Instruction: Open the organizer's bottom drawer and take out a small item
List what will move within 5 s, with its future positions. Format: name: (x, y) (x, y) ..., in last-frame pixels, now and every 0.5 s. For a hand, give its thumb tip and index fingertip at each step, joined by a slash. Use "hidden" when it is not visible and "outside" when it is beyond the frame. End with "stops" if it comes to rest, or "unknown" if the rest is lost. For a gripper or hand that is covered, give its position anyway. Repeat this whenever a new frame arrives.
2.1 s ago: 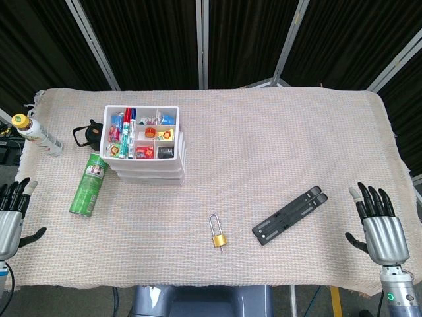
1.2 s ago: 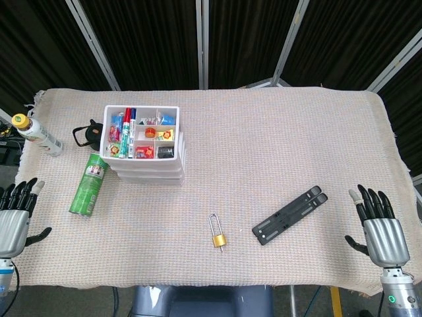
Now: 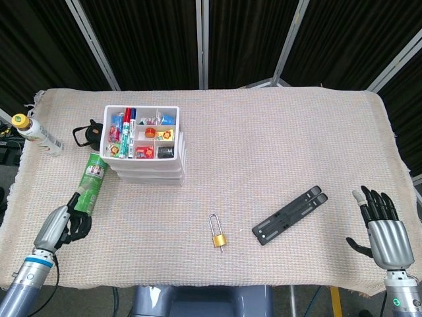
left robot hand: (78, 193)/(86, 213) (107, 189)/(113, 214) (129, 187)/(132, 210) (140, 187)/(144, 206) (149, 186)/(154, 204) (148, 184)/(154, 203) (155, 182)/(160, 202) (158, 182)/(163, 200) (161, 182)/(164, 199) (162, 186)/(164, 203) (164, 190)/(162, 208)

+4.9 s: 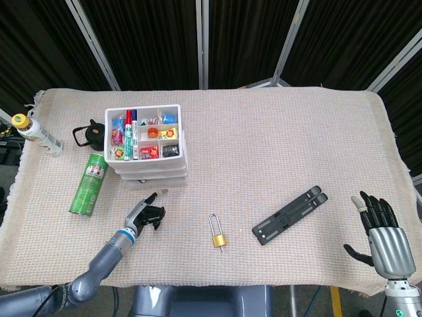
clear plastic drawer: (156, 170) (156, 170) (156, 170) (156, 170) (157, 177) (156, 195) stops
small green cube: hidden hidden hidden hidden (162, 181) (161, 202) (162, 205) (162, 205) (162, 205) (162, 205) hidden
left robot hand: (166, 191)/(164, 208) (152, 187)/(152, 209) (139, 182)/(138, 205) (144, 181)/(140, 205) (145, 188)/(142, 207) (144, 209)/(138, 217) (144, 213)/(138, 221) (138, 193)/(135, 221) (150, 190)/(142, 214) (165, 195)/(155, 209) (171, 197)/(163, 207)

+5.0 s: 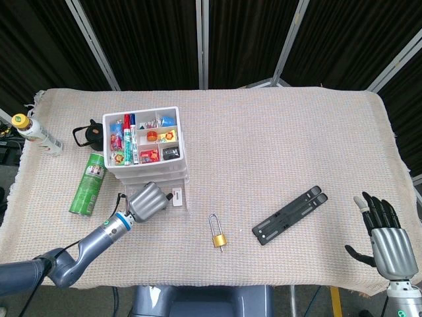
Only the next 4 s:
left robot hand: (171, 197)/(163, 207) (173, 198)/(163, 206) (175, 198)/(163, 204) (173, 200)/(162, 204) (172, 201)/(161, 203) (165, 202)/(155, 206) (143, 216)/(134, 221) (135, 226)/(120, 225) (123, 209)/(107, 213)

